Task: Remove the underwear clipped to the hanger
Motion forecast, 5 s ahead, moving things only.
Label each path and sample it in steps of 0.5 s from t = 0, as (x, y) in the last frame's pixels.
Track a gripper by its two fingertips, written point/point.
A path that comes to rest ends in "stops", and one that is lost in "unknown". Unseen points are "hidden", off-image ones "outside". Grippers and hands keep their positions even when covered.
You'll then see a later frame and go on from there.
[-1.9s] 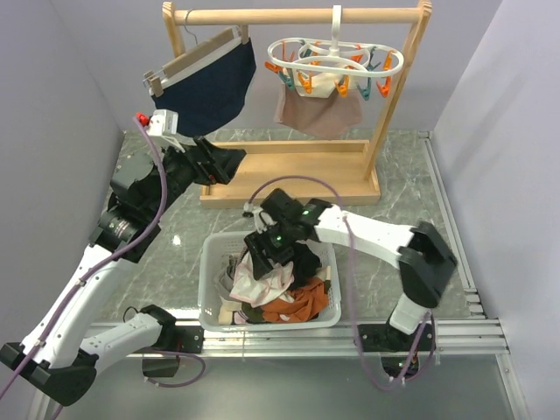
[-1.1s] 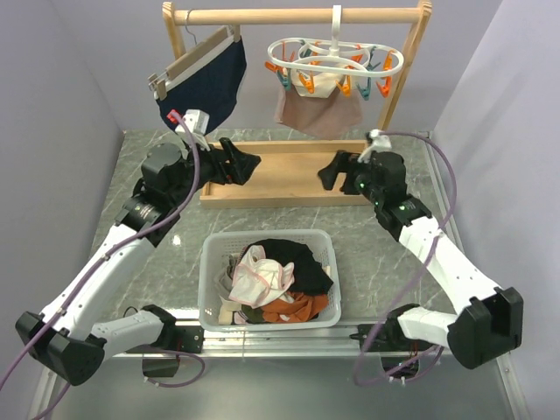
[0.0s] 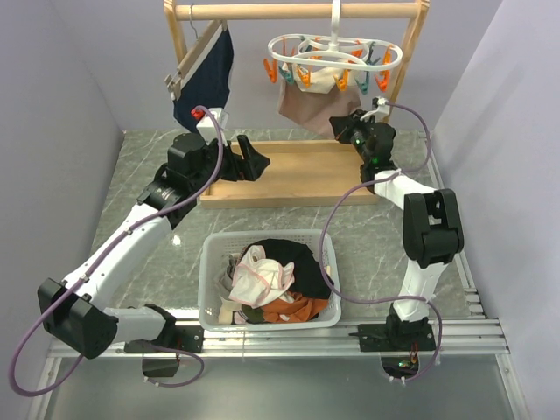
pink underwear with cream waistband: (319, 102) (325, 109) (317, 112) (320, 112) (321, 117) (320, 121) (317, 119) (315, 121) (314, 126) (313, 127) (303, 123)
robot's left gripper: (241, 158)/(268, 160) (240, 157)/(268, 160) (236, 155)/(263, 159) (237, 149)/(264, 152) (271, 144)/(292, 155) (298, 150)/(319, 170) (293, 142)/(320, 162) (313, 150)/(313, 151) (298, 168)/(298, 168) (296, 167)/(296, 167) (283, 159)/(283, 159)
robot's right gripper: (331, 119)/(331, 119) (330, 123)/(330, 123) (327, 152)/(327, 152) (326, 155)/(326, 155) (316, 135)/(316, 135) (308, 139)/(308, 139) (302, 135)/(302, 135) (302, 139)/(316, 132) (339, 117)/(364, 114) (363, 112)/(380, 112) (368, 121)/(376, 124)

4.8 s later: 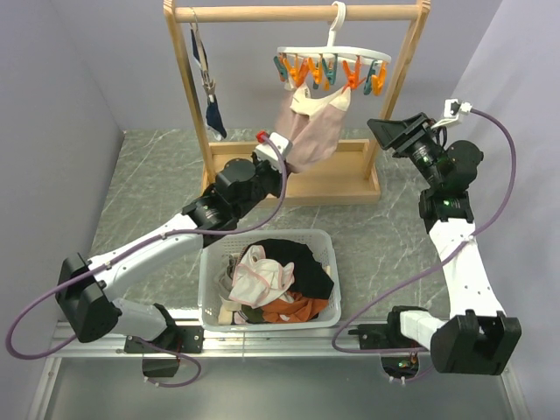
pink underwear with cream waistband: (312, 127) (285, 116) (293, 121) (309, 124) (332, 125) (333, 129) (332, 131) (332, 132) (332, 131) (332, 131) (328, 134)
white oval clip hanger with colored pegs: (333, 61) (327, 60) (329, 61) (328, 62) (323, 63) stops
robot's left gripper: (292, 165)/(292, 165) (261, 151)/(262, 151) (272, 161)/(272, 161) (301, 170)/(301, 170) (321, 160)/(321, 161) (330, 161)/(331, 161) (329, 162)/(329, 162) (330, 160)/(330, 160) (329, 158)/(329, 158) (328, 162)/(328, 162) (322, 171)/(322, 171)
robot's right gripper: (369, 120)/(378, 123) (368, 100)/(375, 105) (381, 65)/(389, 71) (371, 64)/(379, 67) (345, 61)/(353, 60) (335, 81)/(347, 78) (334, 99)/(348, 93) (310, 104)/(325, 96) (313, 86)/(326, 81) (314, 82)/(318, 80) (314, 81)/(318, 80)

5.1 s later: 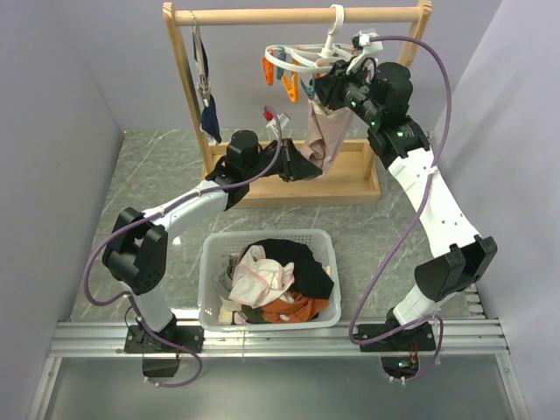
pink underwear with cream waistband: (327, 135) (327, 137) (325, 139) (324, 139) (322, 142) (318, 140) (310, 144) (306, 146) (311, 153) (317, 157) (327, 161)
robot's left gripper: (321, 171)/(321, 171) (321, 171)/(321, 171) (322, 168)/(322, 168) (322, 168)/(322, 168) (321, 167)/(321, 167) (309, 161)/(309, 161) (299, 167)/(299, 167) (291, 171)/(291, 171) (296, 175)/(296, 175) (311, 175)/(311, 175) (323, 176)/(323, 176)
robot's right gripper: (313, 81)/(318, 79) (311, 82)/(328, 80) (300, 82)/(321, 80) (314, 79)/(323, 79) (306, 76)/(330, 75) (344, 84)/(376, 87) (365, 86)/(391, 91) (369, 95)/(391, 101) (347, 106)/(362, 107) (348, 120)/(365, 120) (338, 121)/(360, 117)

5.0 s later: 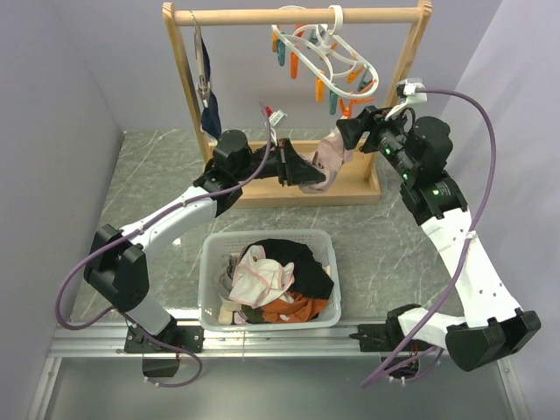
pink underwear with cream waistband: (327, 161) (326, 159) (329, 161) (334, 165) (336, 165) (330, 161) (326, 161) (324, 167) (313, 192) (305, 202) (260, 257)
robot's left gripper: (324, 176)/(324, 176) (332, 168)/(332, 168) (341, 174)/(341, 174) (349, 179)/(349, 179) (349, 179)/(350, 179) (338, 179)/(338, 179) (328, 181)/(329, 181) (333, 175)/(333, 175) (332, 175)/(333, 175) (311, 192)/(311, 192) (275, 236)/(276, 236)
robot's right gripper: (340, 120)/(362, 117) (350, 119)/(376, 120) (332, 125)/(358, 124) (327, 109)/(355, 112) (340, 108)/(349, 109) (330, 100)/(357, 106) (330, 100)/(357, 106) (340, 97)/(350, 99) (341, 94)/(347, 96) (329, 103)/(364, 109) (352, 117)/(388, 125)

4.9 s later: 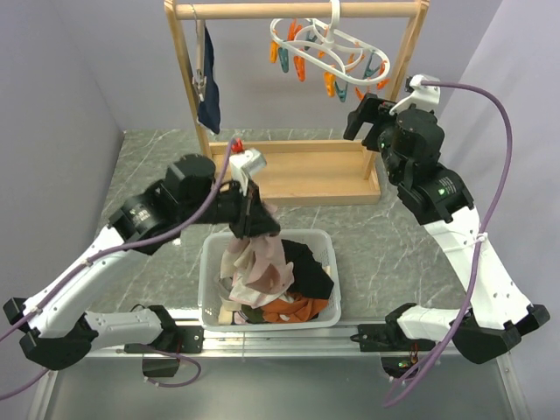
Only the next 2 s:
pink underwear with cream waistband: (260, 255) (262, 273) (257, 276) (261, 266) (262, 259)
robot's left gripper: (279, 227)/(279, 227) (267, 278)/(268, 278) (272, 265)/(295, 271) (265, 237)/(292, 245) (255, 193)/(284, 200)
robot's right gripper: (352, 114)/(388, 122) (352, 143)/(386, 151) (347, 164)/(379, 170) (330, 177)/(359, 181) (330, 164)/(357, 171)

